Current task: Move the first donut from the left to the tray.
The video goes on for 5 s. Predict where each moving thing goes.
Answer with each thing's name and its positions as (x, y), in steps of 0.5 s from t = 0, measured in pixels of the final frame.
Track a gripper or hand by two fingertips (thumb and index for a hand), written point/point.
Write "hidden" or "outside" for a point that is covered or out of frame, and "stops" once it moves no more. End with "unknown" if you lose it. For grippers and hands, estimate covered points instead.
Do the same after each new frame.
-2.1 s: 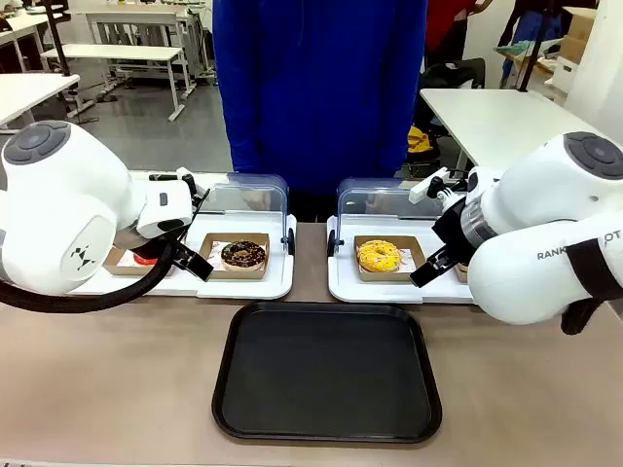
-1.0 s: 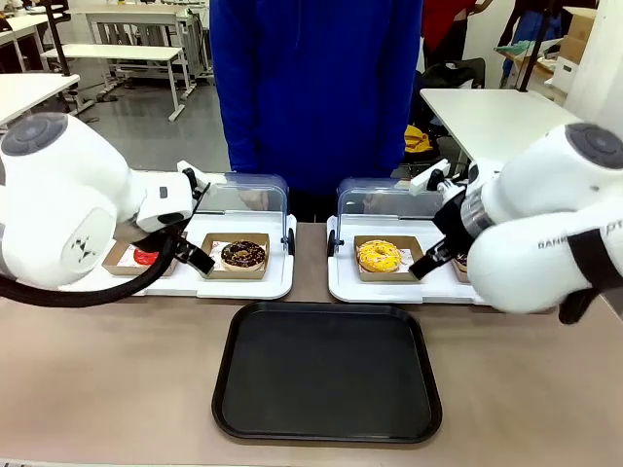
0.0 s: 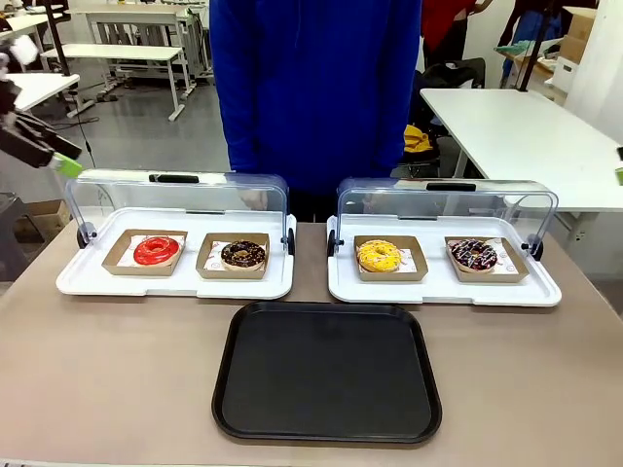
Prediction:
robot's left gripper: (79, 174)/(79, 156) (37, 177)/(46, 155) stops

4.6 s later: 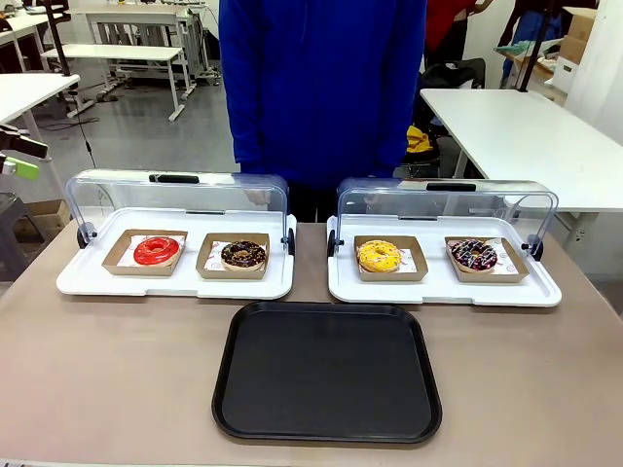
hand on the left: (269, 199)/(262, 205) (269, 199)/(262, 205) (268, 199)/(262, 205) (268, 199)/(261, 205) (264, 197)/(257, 204) (258, 192)/(250, 201) (226, 164)/(219, 176) (144, 144)/(138, 167) (130, 148)/(124, 174) stops
hand on the right: (367, 201)/(373, 208) (367, 201)/(373, 208) (367, 201)/(373, 208) (367, 201)/(373, 208) (366, 202)/(372, 208) (365, 202)/(371, 209) (364, 202)/(369, 209) (360, 202)/(366, 209) (352, 202)/(358, 209) stops

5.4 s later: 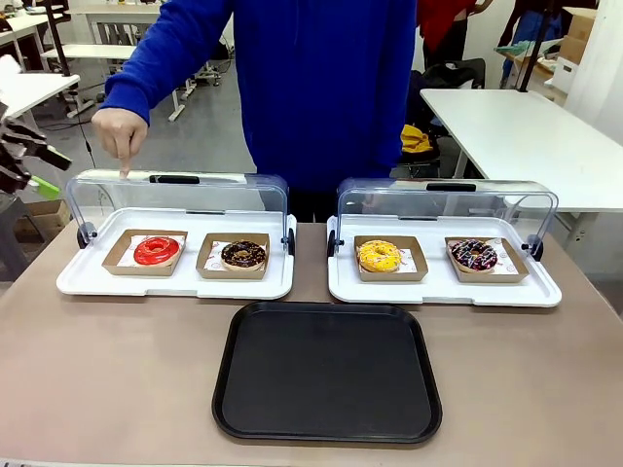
red glazed donut in a paper box: (146, 252) (146, 252) (146, 252) (146, 252) (146, 252) (146, 252) (146, 252) (146, 252) (144, 249) (144, 249) (151, 233)
hand on the left: (133, 152)/(124, 178) (135, 152)/(124, 178) (135, 152)/(125, 178) (136, 152)/(125, 178) (136, 152)/(125, 178) (137, 152)/(124, 178) (137, 152)/(124, 178) (137, 152)/(124, 178) (138, 153)/(124, 178) (236, 187)/(227, 197) (266, 197)/(258, 203)
robot's left gripper: (55, 194)/(67, 165) (88, 243)/(107, 209) (102, 270)/(118, 235) (103, 271)/(118, 237) (108, 275)/(122, 242) (111, 277)/(124, 245) (116, 274)/(123, 259) (120, 270)/(120, 269) (116, 271)/(117, 270) (115, 271)/(116, 270) (119, 259)/(119, 258)

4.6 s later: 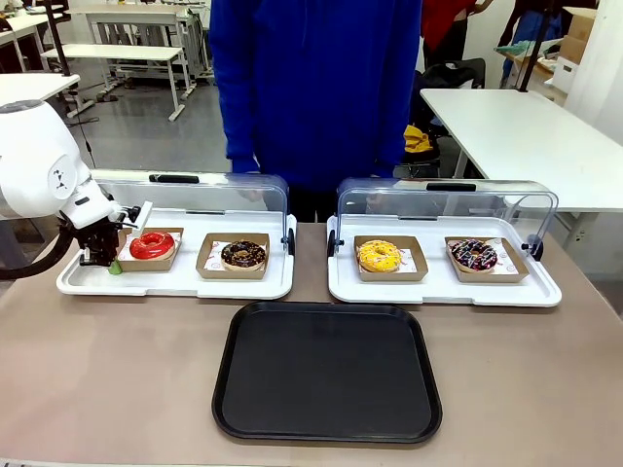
red glazed donut in a paper box: (144, 249) (153, 230) (186, 233) (227, 251) (256, 263) (308, 300) (338, 343) (335, 350) (331, 356) (329, 361) (330, 364)
robot's left gripper: (115, 271)/(116, 270) (121, 253)/(122, 252) (151, 251)/(151, 251) (201, 281)/(201, 280) (204, 282)/(205, 282) (286, 334)/(286, 333) (306, 381)/(306, 380) (297, 390)/(297, 389) (294, 401)/(294, 400) (292, 418)/(299, 370) (293, 389)/(299, 342)

